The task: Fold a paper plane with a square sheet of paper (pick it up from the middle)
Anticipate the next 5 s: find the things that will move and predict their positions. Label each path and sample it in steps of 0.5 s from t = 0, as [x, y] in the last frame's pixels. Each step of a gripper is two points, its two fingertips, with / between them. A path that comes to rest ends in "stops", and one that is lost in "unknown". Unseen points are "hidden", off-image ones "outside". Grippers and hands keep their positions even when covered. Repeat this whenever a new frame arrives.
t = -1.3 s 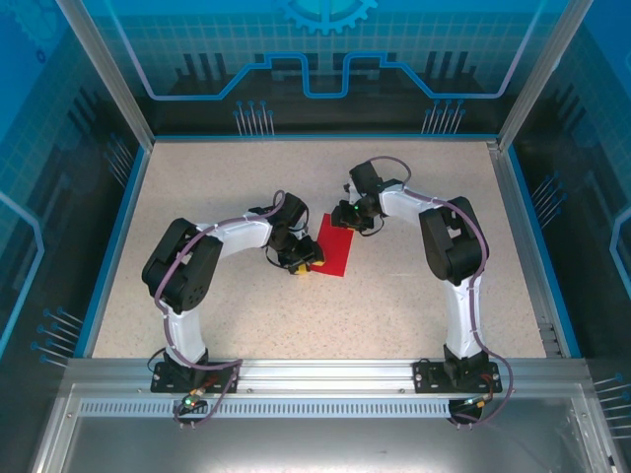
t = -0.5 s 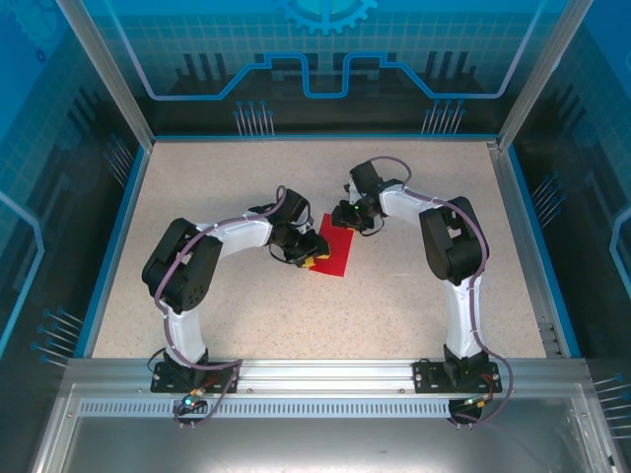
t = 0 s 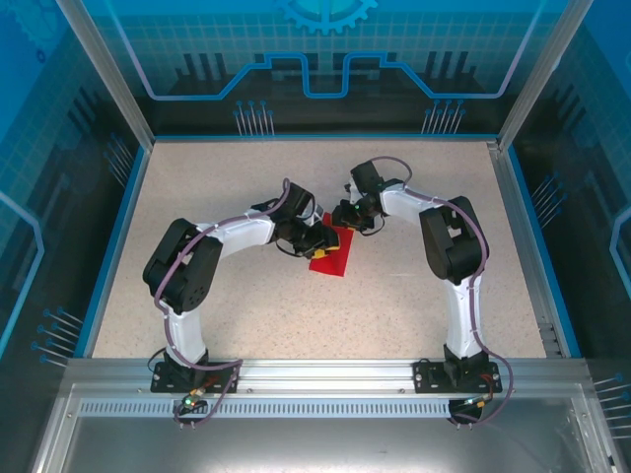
robot's right gripper: [335, 225]/[345, 228] [337, 223]/[346, 227] [350, 233]/[360, 238] [341, 249]/[350, 252] stops

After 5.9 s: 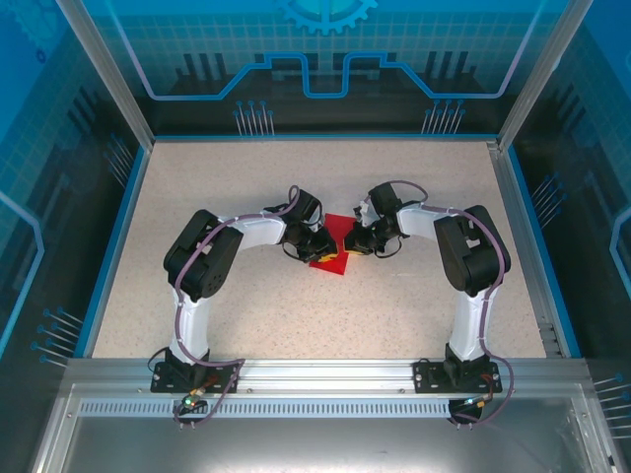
robot's left gripper: [332, 258]/[335, 256] [332, 258]/[334, 256] [331, 258]/[334, 257] [334, 253]/[336, 252] [329, 252]/[331, 251] [324, 249]/[328, 247] [317, 240]/[320, 238] [317, 229]/[320, 228] [327, 249]/[329, 248] stops
robot's right gripper: [345, 250]/[346, 250] [349, 239]/[354, 240] [342, 251]/[343, 251] [343, 252]/[344, 252] [344, 253]/[345, 253] [344, 253]/[345, 253] [344, 253]/[345, 253] [344, 253]/[345, 253] [344, 253]/[344, 253] [342, 255]/[343, 255] [335, 260]/[335, 260]

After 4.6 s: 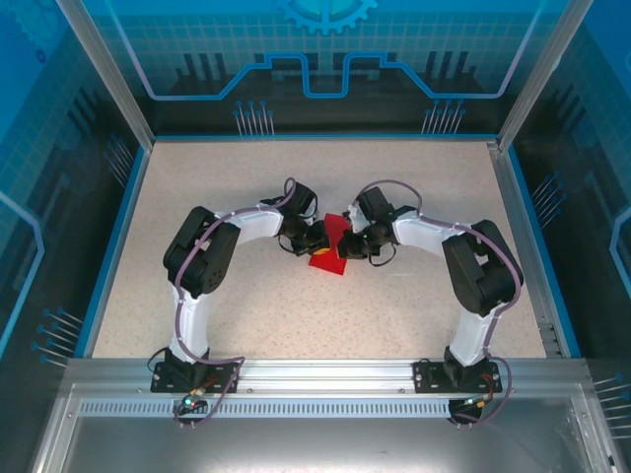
robot's right gripper: [339, 256]/[340, 256] [333, 263]/[334, 263] [337, 268]/[337, 268] [338, 270]/[339, 270] [344, 278]/[344, 278] [336, 259]/[336, 259] [332, 261]/[332, 261] [340, 273]/[341, 273] stops

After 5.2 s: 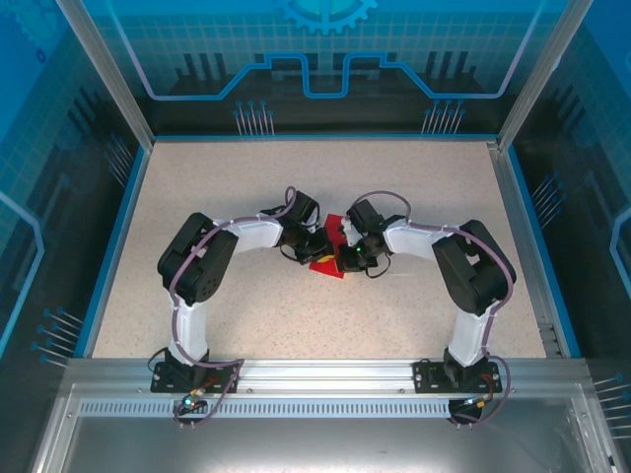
red folded paper: [334, 245] [334, 245] [334, 245] [334, 245] [334, 245] [334, 245] [334, 245] [334, 244] [332, 240] [323, 221] [310, 205]
robot's left gripper: [331, 257]/[332, 257] [332, 261]/[333, 260] [331, 260]/[332, 259] [324, 248]/[325, 247] [312, 232]/[314, 230] [306, 233]/[314, 228] [321, 245]/[329, 240] [322, 250]/[329, 244] [326, 251]/[331, 247] [327, 247]/[327, 247] [304, 203]/[304, 203]
robot's right gripper: [340, 270]/[340, 270] [340, 270]/[340, 270] [341, 271]/[341, 271] [341, 271]/[341, 271] [341, 270]/[341, 270] [346, 236]/[356, 238] [342, 244]/[351, 246] [343, 245]/[344, 246] [344, 246]/[345, 247] [351, 232]/[363, 236] [377, 214]/[402, 220]

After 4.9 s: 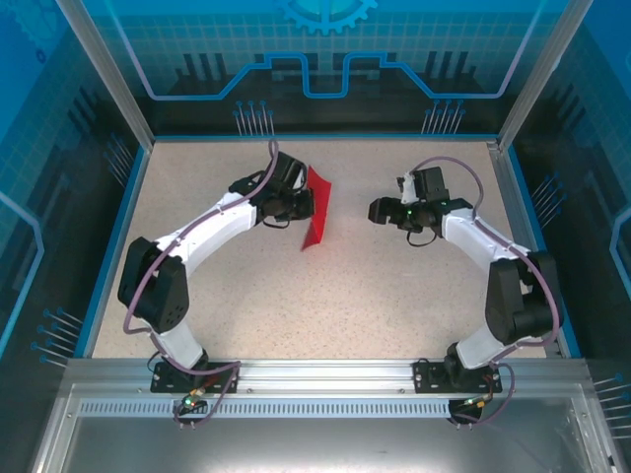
red folded paper: [315, 206] [287, 200] [308, 218] [311, 221] [319, 228] [322, 232] [325, 233] [335, 237] stops
robot's left gripper: [309, 210]/[310, 210] [299, 206]/[299, 206] [316, 224]/[316, 224] [323, 238]/[325, 239] [341, 233]/[357, 237] [293, 225]/[309, 220] [273, 234]/[294, 224] [280, 235]/[301, 224] [320, 236]/[331, 231] [330, 239]/[337, 236] [328, 241]/[335, 237]
robot's right gripper: [372, 214]/[395, 220] [398, 216]/[426, 225] [407, 221]/[434, 233] [406, 222]/[434, 235] [402, 219]/[428, 231] [325, 220]/[344, 221] [306, 232]/[322, 233] [325, 246]/[339, 242] [351, 235]/[367, 239] [352, 255]/[366, 263] [347, 261]/[360, 269]

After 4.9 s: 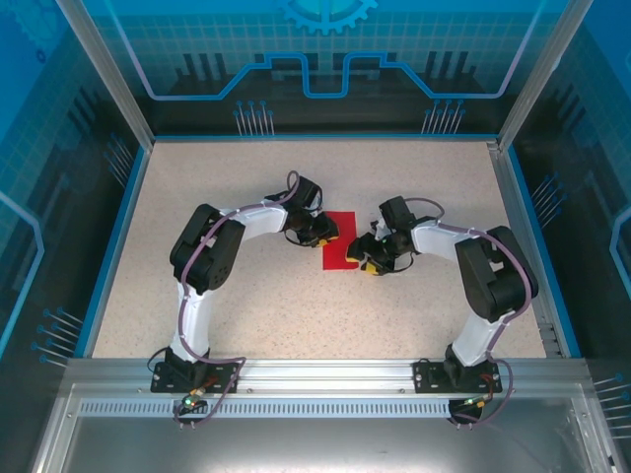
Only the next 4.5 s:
robot's right gripper: [348, 259]/[362, 268] [348, 260]/[357, 266] [351, 260]/[355, 262] [355, 260]/[355, 260] [359, 268]/[359, 268] [345, 249]/[345, 249] [337, 249]/[337, 249] stops

